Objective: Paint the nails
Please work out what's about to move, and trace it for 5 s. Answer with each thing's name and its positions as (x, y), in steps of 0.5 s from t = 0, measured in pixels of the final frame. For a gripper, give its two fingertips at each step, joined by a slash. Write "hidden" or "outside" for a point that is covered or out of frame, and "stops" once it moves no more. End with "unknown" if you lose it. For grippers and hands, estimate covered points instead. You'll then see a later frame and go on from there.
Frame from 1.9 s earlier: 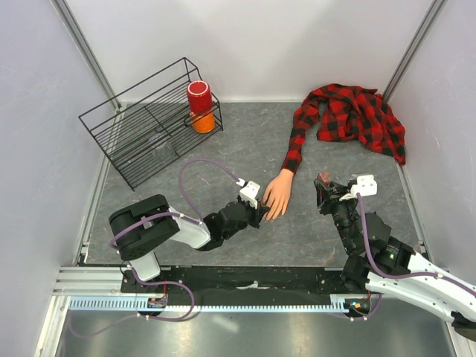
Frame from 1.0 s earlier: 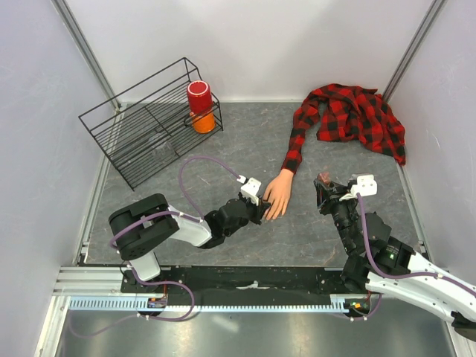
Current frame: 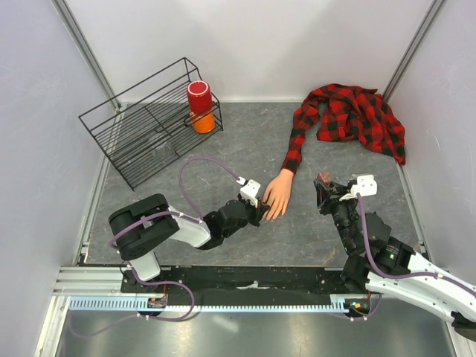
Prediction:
nail polish bottle: (324, 178) (324, 178) (323, 179) (323, 179) (294, 180) (255, 202) (249, 203) stops
white brush cap: (266, 202) (266, 203) (266, 203) (266, 202) (245, 168) (232, 183) (234, 187) (238, 189) (239, 189) stops
robot's left gripper: (268, 205)/(268, 205) (268, 205)/(268, 205) (268, 206)/(268, 206) (268, 204)/(268, 204) (251, 161)/(251, 161) (232, 174)/(232, 174) (248, 181)/(248, 181) stops
robot's right gripper: (317, 180)/(323, 179) (317, 180)/(323, 179) (317, 180)/(322, 179) (316, 180)/(322, 180) (293, 182)/(299, 179) (250, 209)/(252, 204) (244, 209)/(246, 203) stops

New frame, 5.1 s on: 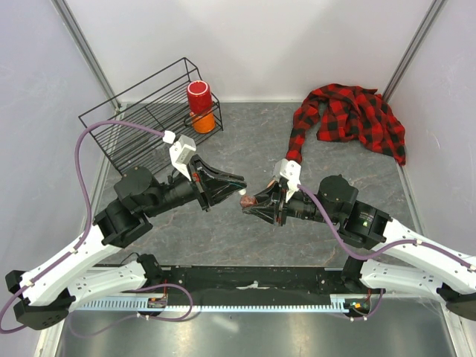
nail polish bottle: (248, 201) (248, 201) (252, 202) (255, 202) (263, 193) (267, 174) (270, 171) (271, 169) (271, 172) (268, 213) (260, 190)
white brush cap: (242, 190) (244, 194) (249, 195) (251, 195) (260, 183) (264, 164) (267, 159) (269, 158) (268, 160) (265, 203) (258, 180)
robot's left gripper: (245, 181)/(245, 181) (248, 185)/(248, 185) (253, 187)/(253, 187) (251, 185)/(254, 191) (227, 170)/(238, 189) (226, 142)/(242, 145) (253, 153)/(267, 158) (265, 153)/(274, 156) (269, 158)/(272, 159) (270, 207)/(269, 210) (253, 180)/(258, 209)
robot's right gripper: (245, 207)/(246, 201) (244, 206)/(246, 199) (247, 206)/(249, 200) (249, 204)/(252, 198) (258, 196)/(261, 190) (262, 176)/(267, 172) (265, 171)/(270, 167) (265, 170)/(270, 166) (266, 172)/(271, 168) (260, 219)/(260, 212) (255, 194)/(257, 187)

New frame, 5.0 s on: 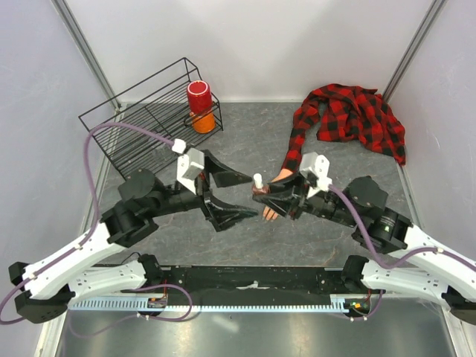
nail polish bottle: (260, 190) (260, 171) (263, 169) (264, 170) (266, 196) (263, 205) (258, 181) (260, 200) (262, 218) (258, 191) (258, 185)
white brush cap: (258, 181) (255, 160) (258, 157) (261, 158) (261, 186) (259, 198) (254, 173) (256, 191) (258, 210) (253, 181) (253, 175)
robot's left gripper: (253, 180)/(258, 209) (247, 153)/(261, 163) (250, 153)/(263, 161) (262, 157)/(262, 158) (265, 211)/(265, 211) (243, 176)/(251, 201) (248, 152)/(262, 163) (264, 166)/(264, 166) (264, 210)/(263, 216) (243, 164)/(254, 181) (252, 163)/(258, 169)
robot's right gripper: (255, 194)/(257, 187) (255, 173)/(259, 168) (257, 170)/(262, 165) (257, 170)/(262, 165) (259, 225)/(259, 217) (254, 204)/(256, 197) (255, 178)/(259, 172) (258, 179)/(262, 173) (256, 228)/(255, 220) (251, 193)/(254, 186) (253, 185)/(257, 179)

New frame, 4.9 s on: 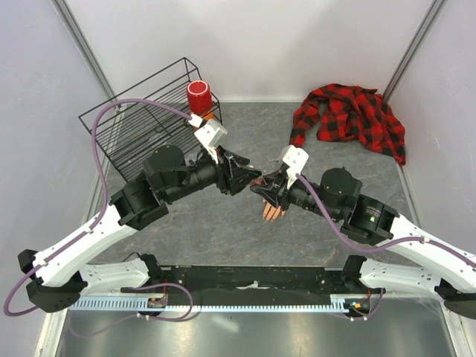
nail polish bottle: (257, 181) (261, 205) (259, 199) (260, 174) (263, 178) (261, 195) (256, 187) (255, 177) (256, 175) (258, 172) (261, 176)
white brush cap: (252, 171) (257, 196) (255, 189) (256, 164) (258, 167) (256, 185) (250, 177) (249, 168) (251, 166) (253, 162) (256, 166)
robot's left gripper: (250, 161)/(260, 171) (266, 184)/(266, 184) (264, 182)/(264, 203) (248, 147)/(258, 155) (263, 155)/(263, 155) (262, 190)/(262, 191) (237, 155)/(246, 169) (243, 147)/(252, 154) (240, 145)/(252, 155) (245, 153)/(254, 160) (262, 168)/(262, 168)
robot's right gripper: (253, 185)/(256, 180) (256, 201)/(258, 194) (253, 219)/(252, 211) (254, 174)/(258, 169) (257, 169)/(262, 164) (254, 208)/(255, 200) (251, 189)/(254, 183) (252, 179)/(256, 174) (253, 178)/(257, 172) (254, 175)/(258, 169) (256, 181)/(260, 175)

